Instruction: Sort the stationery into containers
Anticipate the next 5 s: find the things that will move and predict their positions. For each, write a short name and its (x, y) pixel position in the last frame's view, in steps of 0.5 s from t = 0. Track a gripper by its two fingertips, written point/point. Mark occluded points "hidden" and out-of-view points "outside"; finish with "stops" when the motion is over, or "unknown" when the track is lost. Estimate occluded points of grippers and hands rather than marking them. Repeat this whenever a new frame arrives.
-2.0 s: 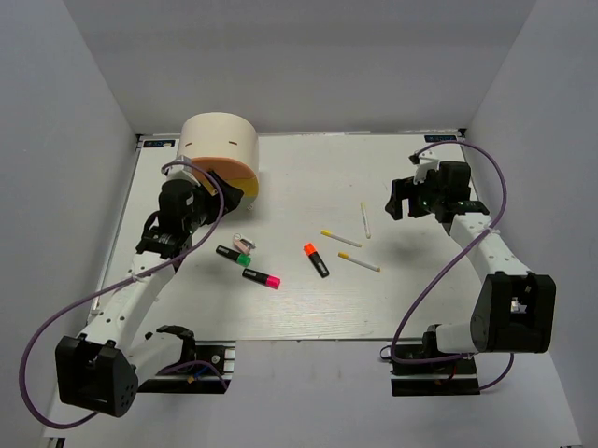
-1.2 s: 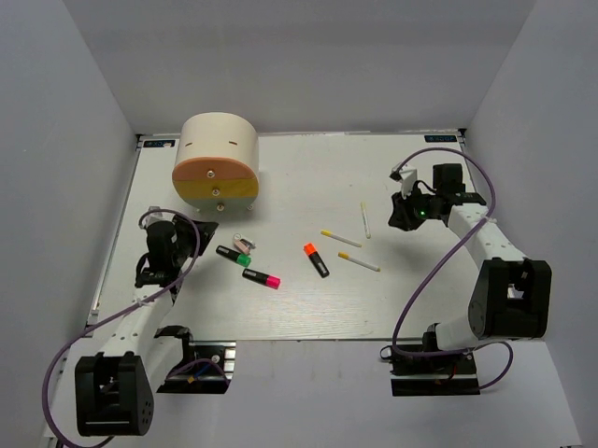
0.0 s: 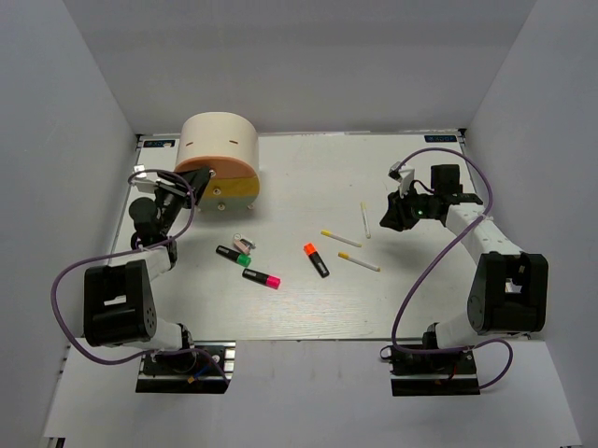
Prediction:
orange drawer: (216, 168) (216, 168) (216, 168) (216, 170) (216, 180) stops
white pen with yellow cap: (341, 239) (341, 239) (341, 239) (341, 239) (341, 239) (341, 239) (341, 239) (341, 239) (342, 241) (302, 172) (243, 164)
robot's left gripper: (208, 175)/(208, 167) (209, 175)/(210, 166) (210, 173)/(211, 168) (211, 180)/(212, 176) (211, 200)/(215, 189) (209, 205)/(217, 189) (200, 232)/(216, 216) (200, 245)/(217, 228) (200, 247)/(217, 231) stops
robot's right gripper: (380, 223)/(385, 219) (380, 223)/(385, 219) (381, 222)/(385, 219) (380, 223)/(385, 219) (376, 228)/(385, 219) (359, 238)/(368, 226) (341, 242)/(351, 228) (340, 241)/(346, 232) (341, 240)/(342, 238) (305, 172)/(305, 170) (238, 163)/(238, 160)

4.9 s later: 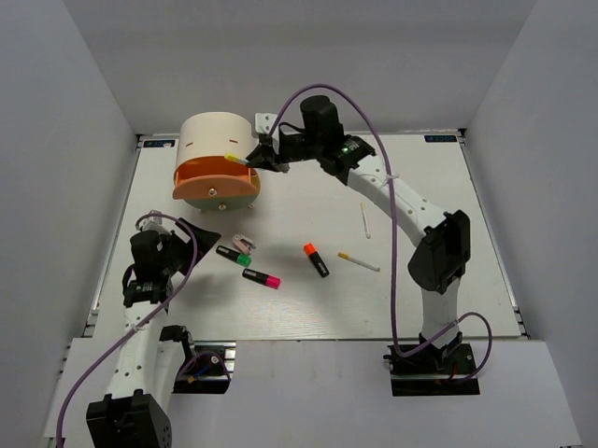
white pen with yellow cap: (249, 163) (217, 166) hidden hidden hidden hidden hidden hidden hidden hidden hidden
robot's left gripper: (202, 251)/(218, 235) (203, 252)/(219, 236) (205, 251)/(221, 236) (218, 221)/(231, 215) (292, 180)/(305, 185) (347, 225)/(358, 244) (357, 249)/(361, 268) (358, 253)/(361, 269) (358, 261)/(358, 262) (345, 238)/(346, 239) (292, 181)/(292, 181)
robot's right gripper: (245, 163)/(245, 160) (212, 164)/(212, 161) (211, 170)/(212, 158) (254, 142)/(255, 141) (343, 196)/(352, 187) (402, 191)/(402, 191) (408, 195)/(408, 195) (408, 202)/(408, 202) (407, 207)/(408, 207) (406, 212)/(406, 212) (403, 212)/(404, 212)

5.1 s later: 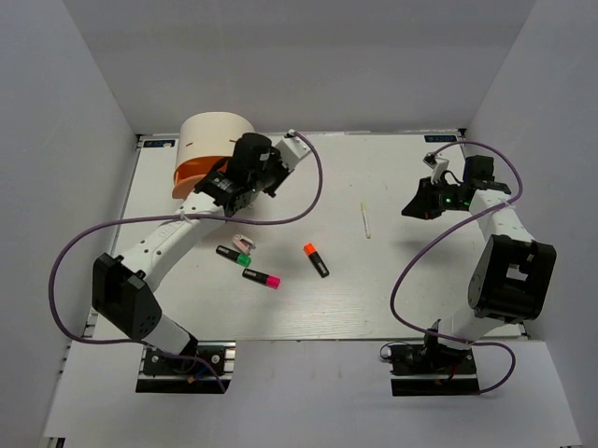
white pen with pale yellow cap: (365, 220) (365, 220) (365, 220) (365, 220) (365, 220) (365, 220) (366, 220) (365, 217) (339, 180) (259, 142) (228, 151)
robot's left gripper: (282, 172)/(282, 172) (243, 148)/(244, 149) (213, 152)/(214, 153) (213, 160)/(213, 161) (199, 146)/(215, 167) (173, 116)/(205, 135) (183, 174)/(213, 172) (200, 227)/(224, 214) (211, 241)/(231, 225) stops
robot's right gripper: (402, 212)/(403, 212) (400, 212)/(401, 212) (399, 213)/(400, 212) (399, 213)/(401, 212) (397, 214)/(401, 213) (378, 213)/(392, 208) (357, 220)/(370, 215) (366, 220)/(368, 218) (339, 174)/(340, 173) (257, 144)/(257, 141) (224, 152)/(224, 150)

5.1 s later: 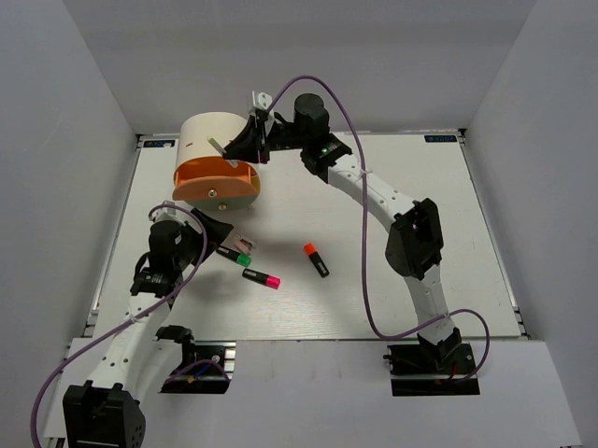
orange drawer: (216, 180) (216, 180) (216, 180) (216, 180) (216, 172) (216, 167) stops
robot's left gripper: (213, 243)/(231, 226) (211, 228)/(228, 215) (210, 214)/(228, 206) (212, 201)/(230, 195) (209, 187)/(227, 180) (209, 180)/(226, 173) (213, 176)/(224, 170) (212, 176)/(226, 169) (214, 198)/(227, 190) (217, 194)/(226, 186) (210, 190)/(217, 181)
robot's right gripper: (223, 153)/(223, 151) (222, 166)/(222, 161) (227, 159)/(227, 159) (302, 158)/(302, 158) (335, 188)/(335, 188) (341, 196)/(341, 196) (344, 196)/(344, 196) (344, 202)/(345, 201) (346, 204)/(346, 203) stops

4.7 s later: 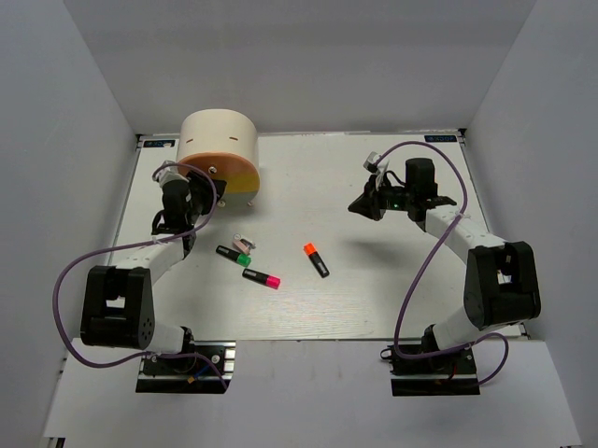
orange-capped black highlighter: (317, 260) (317, 260) (317, 260) (317, 260) (317, 260) (317, 260) (317, 260) (318, 260) (302, 227) (263, 186) (238, 173)
robot's left gripper: (215, 191)/(223, 181) (210, 190)/(217, 182) (215, 184)/(218, 180) (213, 194)/(216, 190) (209, 208)/(219, 195) (202, 212)/(217, 198) (197, 235)/(212, 221) (200, 253)/(213, 236) (205, 262)/(216, 244) (209, 263)/(218, 245) (212, 264)/(221, 246)
robot's right gripper: (349, 207)/(349, 207) (349, 207)/(350, 206) (349, 207)/(350, 206) (350, 207)/(350, 206) (339, 224)/(347, 208) (319, 240)/(326, 225) (310, 257)/(317, 247) (310, 258)/(317, 250) (305, 240)/(308, 233) (241, 171)/(242, 161) (223, 170)/(224, 160)

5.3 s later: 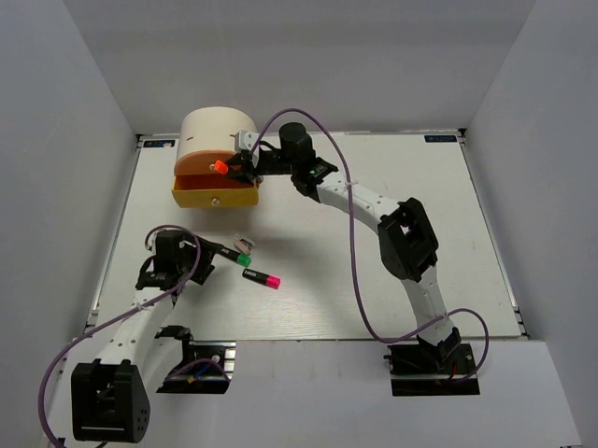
orange-capped black highlighter: (234, 173) (244, 179) stops
green-capped black highlighter: (234, 256) (234, 256) (234, 256) (234, 256) (233, 256) (231, 258) (231, 258) (230, 258) (228, 260) (227, 249) (228, 226)
robot's left gripper: (213, 264)/(221, 246) (216, 262)/(225, 243) (225, 258)/(234, 243) (232, 259)/(240, 247) (228, 267)/(236, 255) (228, 265)/(237, 251) (228, 262)/(238, 250) (228, 263)/(237, 252) (225, 266)/(231, 259) (225, 267)/(231, 261) (228, 225)/(234, 220)
robot's right gripper: (223, 174)/(224, 165) (236, 189)/(238, 172) (272, 187)/(278, 164) (297, 192)/(305, 171) (303, 194)/(312, 175) (304, 194)/(313, 175) (305, 196)/(314, 177) (306, 196)/(315, 177) (307, 196)/(316, 177) (308, 199)/(317, 180) (311, 193)/(311, 193)

